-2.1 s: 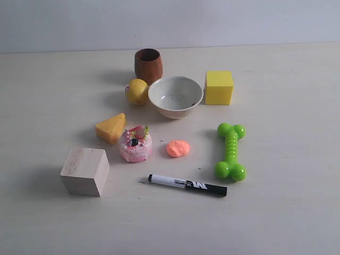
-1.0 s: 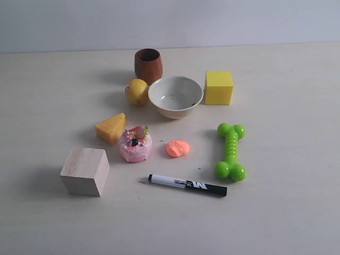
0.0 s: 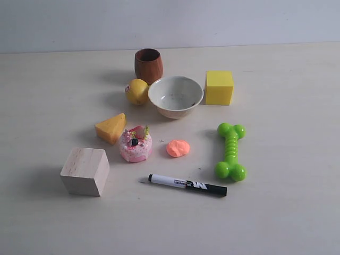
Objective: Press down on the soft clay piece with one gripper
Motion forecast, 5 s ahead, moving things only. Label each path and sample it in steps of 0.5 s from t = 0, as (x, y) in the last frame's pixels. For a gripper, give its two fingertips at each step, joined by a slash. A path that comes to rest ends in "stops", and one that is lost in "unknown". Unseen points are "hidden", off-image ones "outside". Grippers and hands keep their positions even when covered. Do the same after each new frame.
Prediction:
robot's right gripper: outside outside (274, 40)/(274, 40) (251, 52)/(252, 52) (236, 65)/(236, 65) (210, 98)/(210, 98) (194, 101)/(194, 101) (176, 121)/(176, 121) (176, 116)/(177, 116) (181, 132)/(181, 132) (177, 131)/(177, 131)

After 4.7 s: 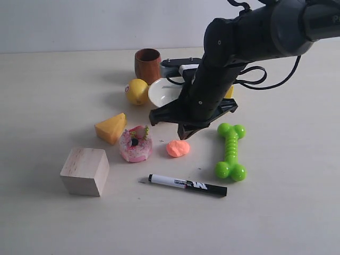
robot's right gripper: (181, 137)/(181, 137) (172, 135)/(172, 135) (173, 135)/(173, 135) (176, 143)/(176, 143) (176, 143)/(176, 143) (176, 144)/(176, 144) (177, 148)/(177, 148) (176, 152)/(176, 152) (176, 153)/(176, 153) (177, 156)/(177, 156) (177, 157)/(177, 157)

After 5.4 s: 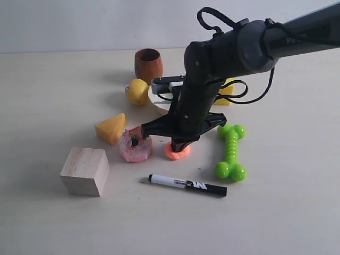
robot's right gripper: (177, 157)/(177, 157) (177, 157)/(177, 157) (174, 158)/(180, 157) (174, 158)/(180, 157) (175, 158)/(181, 157) (175, 156)/(181, 155) (177, 155)/(178, 155) (177, 155)/(178, 154) (177, 154)/(178, 153) (178, 147)/(179, 147) (178, 152)/(180, 152)

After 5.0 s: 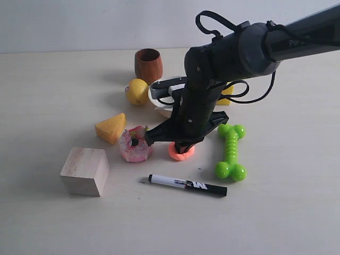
robot's right gripper: (178, 152)/(180, 152) (179, 154)/(180, 153) (171, 156)/(183, 153) (171, 156)/(183, 153) (174, 153)/(184, 150) (174, 151)/(182, 149) (175, 149)/(181, 148) (170, 147)/(183, 142) (169, 155)/(183, 151) (167, 157)/(184, 152) (176, 155)/(178, 154)

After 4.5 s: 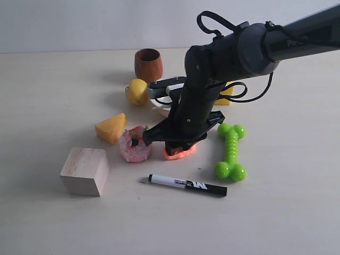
robot's right gripper: (167, 157)/(184, 152) (176, 155)/(178, 154) (176, 155)/(178, 154) (179, 154)/(181, 153) (174, 150)/(184, 146) (181, 144)/(183, 144) (189, 106)/(189, 106) (217, 57)/(217, 57) (260, 29)/(261, 28) outside outside

